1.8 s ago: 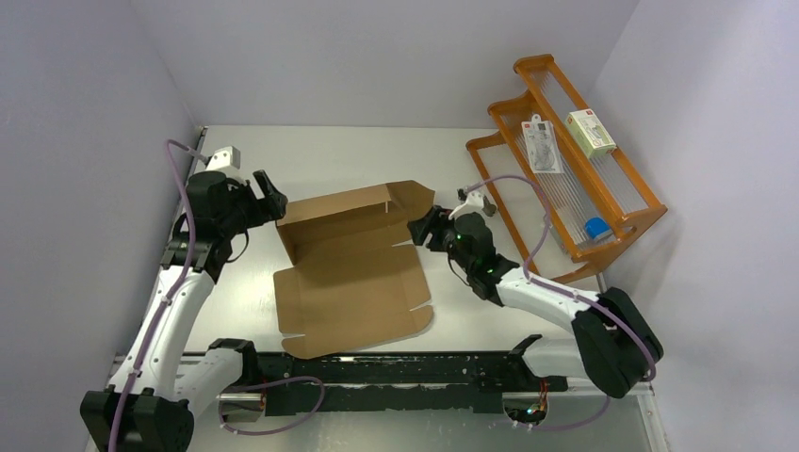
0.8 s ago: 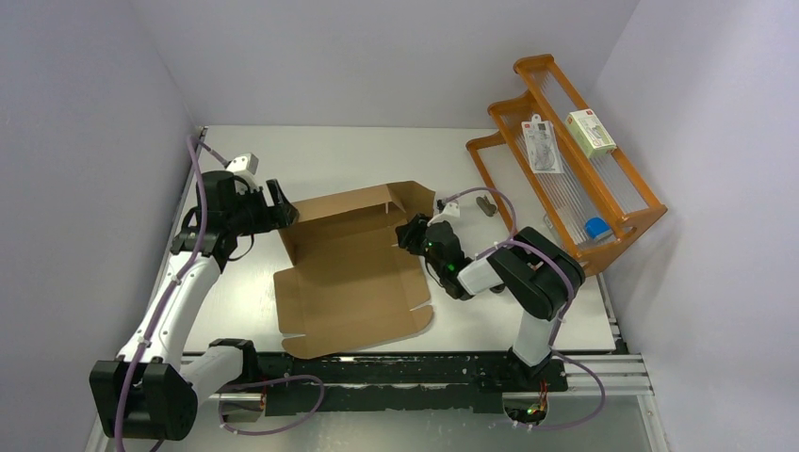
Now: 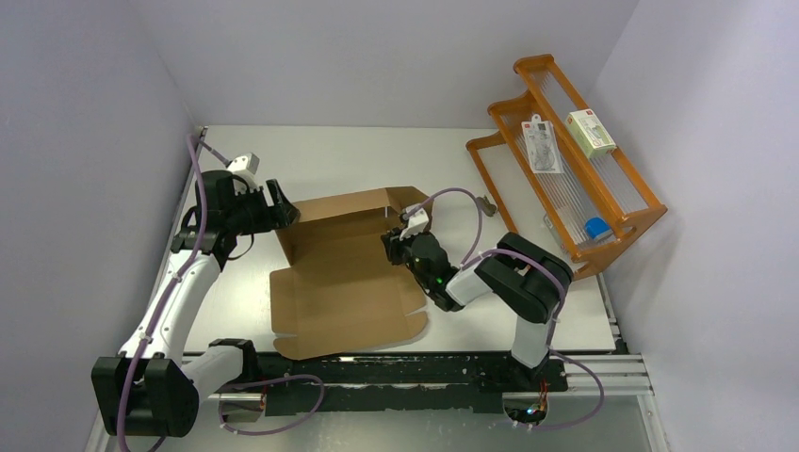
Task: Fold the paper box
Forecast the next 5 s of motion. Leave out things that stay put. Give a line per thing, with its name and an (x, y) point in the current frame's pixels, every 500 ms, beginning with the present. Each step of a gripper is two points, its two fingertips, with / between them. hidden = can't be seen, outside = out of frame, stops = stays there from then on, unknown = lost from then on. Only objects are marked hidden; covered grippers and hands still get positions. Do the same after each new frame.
brown cardboard box: (350, 273) (345, 272) (345, 272) (345, 272) (345, 272) (345, 273) (347, 270) (350, 266) (349, 269) (342, 273) (334, 277)
robot's right gripper: (382, 235)/(388, 233) (390, 223)/(405, 217) (416, 199)/(441, 191) (401, 188)/(422, 171) (396, 191)/(407, 172) (398, 198)/(402, 190) (395, 202)/(397, 199) (391, 197)/(394, 194) (387, 204)/(393, 202) (392, 209)/(401, 205) (381, 224)/(393, 219)

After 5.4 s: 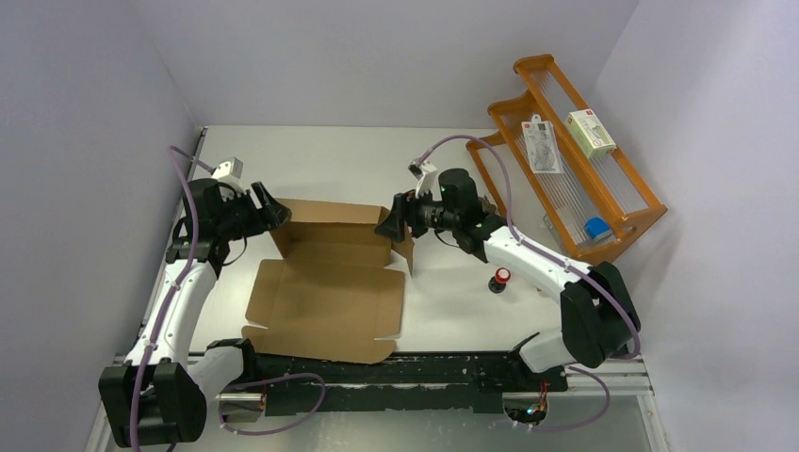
brown cardboard box: (328, 281) (328, 282) (326, 282) (329, 275) (332, 268) (333, 265) (333, 265) (333, 265) (338, 261) (346, 258) (350, 267)
robot's left gripper: (268, 217)/(290, 211) (269, 217)/(290, 212) (269, 218)/(290, 212) (266, 215)/(287, 208) (262, 215)/(286, 206) (272, 200)/(299, 200) (343, 251)/(366, 260) (364, 270)/(388, 280) (371, 267)/(394, 273) (381, 265)/(402, 269) (383, 267)/(403, 272)
robot's right gripper: (375, 230)/(393, 220) (390, 222)/(407, 214) (390, 239)/(401, 233) (374, 218)/(385, 214) (380, 204)/(401, 197) (402, 219)/(421, 213) (409, 222)/(422, 218) (413, 221)/(419, 219) (414, 223)/(416, 222) (410, 225)/(413, 224) (403, 230)/(406, 229)

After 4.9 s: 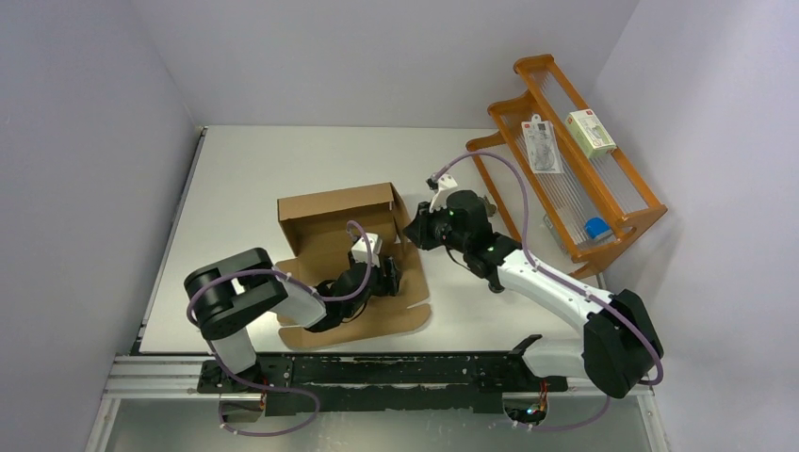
robot's left gripper: (382, 267)/(403, 272) (383, 267)/(403, 271) (383, 267)/(403, 271) (383, 267)/(403, 271) (384, 268)/(403, 272) (388, 270)/(406, 274) (386, 275)/(406, 281) (385, 273)/(407, 282) (352, 220)/(384, 229) (307, 174)/(340, 176) (327, 169)/(355, 175)
robot's right gripper: (404, 230)/(407, 229) (404, 225)/(414, 221) (439, 193)/(453, 190) (424, 207)/(443, 199) (400, 233)/(419, 216) (386, 233)/(404, 212) (387, 230)/(400, 215) (387, 230)/(400, 215) (390, 228)/(405, 213) (415, 200)/(431, 187) (408, 191)/(424, 178)

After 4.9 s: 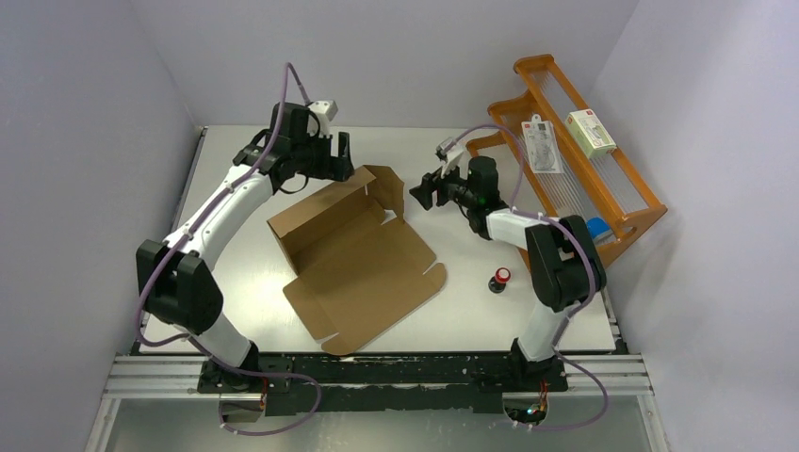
brown cardboard box: (357, 258) (357, 259) (357, 261) (359, 262) (365, 264) (371, 267) (365, 265) (367, 265) (370, 265) (364, 262) (365, 259)
robot's left gripper: (325, 166)/(354, 171) (334, 182)/(359, 188) (339, 185)/(362, 191) (346, 189)/(367, 195) (351, 192)/(370, 198) (355, 195)/(373, 200) (353, 194)/(371, 198) (354, 195)/(370, 198) (352, 196)/(368, 198) (353, 193)/(368, 195) (359, 192)/(371, 194)
robot's right gripper: (410, 190)/(427, 177) (395, 204)/(408, 187) (382, 214)/(393, 193) (374, 212)/(383, 194) (375, 204)/(381, 196) (375, 201)/(379, 197) (376, 199)/(379, 197) (373, 197)/(378, 195) (364, 204)/(372, 199) (372, 199)/(375, 197) (390, 198)/(394, 197)

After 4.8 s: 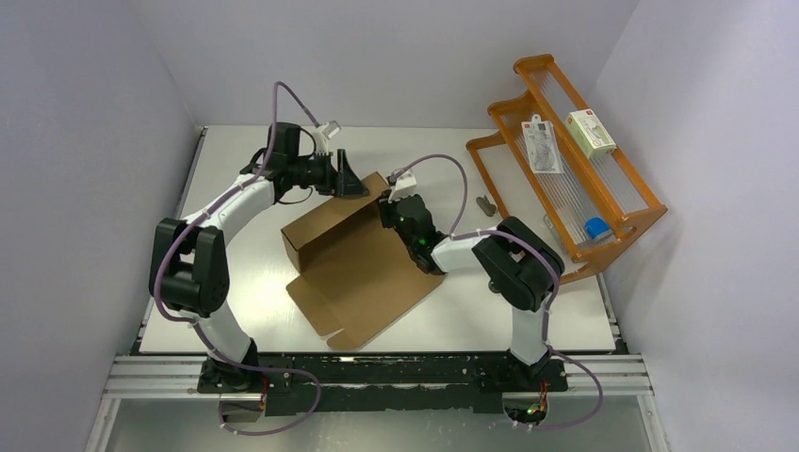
brown cardboard box: (360, 260) (372, 259) (384, 263) (387, 263) (387, 263) (387, 263) (387, 263) (387, 263) (389, 258) (376, 233) (349, 233)
robot's left gripper: (357, 192)/(370, 194) (360, 192)/(372, 193) (357, 203)/(370, 203) (335, 188)/(356, 192) (342, 182)/(371, 195) (368, 203)/(396, 221) (363, 202)/(379, 215) (363, 203)/(375, 214) (353, 198)/(356, 200) (309, 206)/(309, 206) (304, 240)/(304, 240)
robot's right gripper: (381, 198)/(384, 197) (396, 196)/(399, 196) (393, 198)/(404, 197) (398, 196)/(429, 193) (426, 206)/(461, 210) (447, 215)/(480, 223) (463, 216)/(495, 226) (462, 215)/(495, 226) (463, 215)/(495, 225) (465, 195)/(499, 200) (445, 188)/(482, 187)

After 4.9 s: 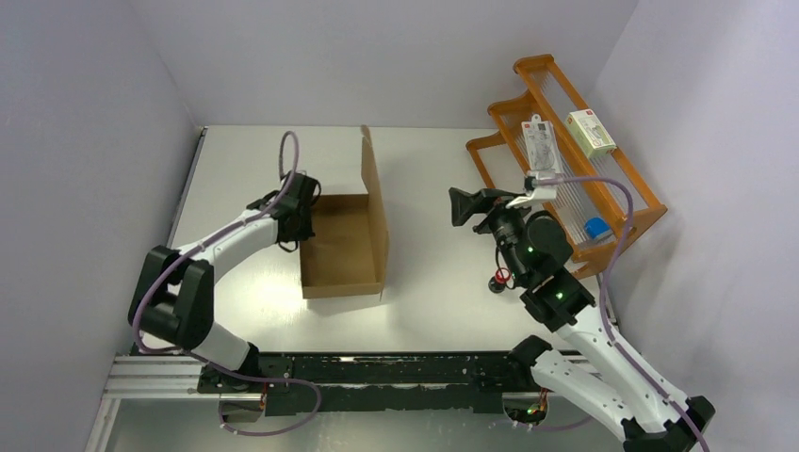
brown cardboard box: (347, 231) (356, 240) (356, 240) (356, 240) (359, 242) (363, 235) (366, 214) (364, 211) stops
robot's left gripper: (301, 234)/(302, 234) (311, 249)/(321, 244) (276, 214)/(308, 202) (233, 195)/(272, 186) (227, 201)/(267, 194) (226, 202)/(266, 195) (236, 202)/(275, 199) (242, 200)/(280, 199) (245, 199)/(282, 199) (258, 174)/(290, 178) (271, 159)/(299, 166)
robot's right gripper: (453, 187)/(490, 188) (421, 183)/(458, 177) (377, 184)/(414, 168) (335, 196)/(372, 174) (354, 198)/(366, 189) (357, 185)/(357, 185) (362, 163)/(362, 163) (358, 163)/(358, 159) (372, 170)/(384, 130) (425, 157)/(452, 130) (428, 168)/(449, 146)

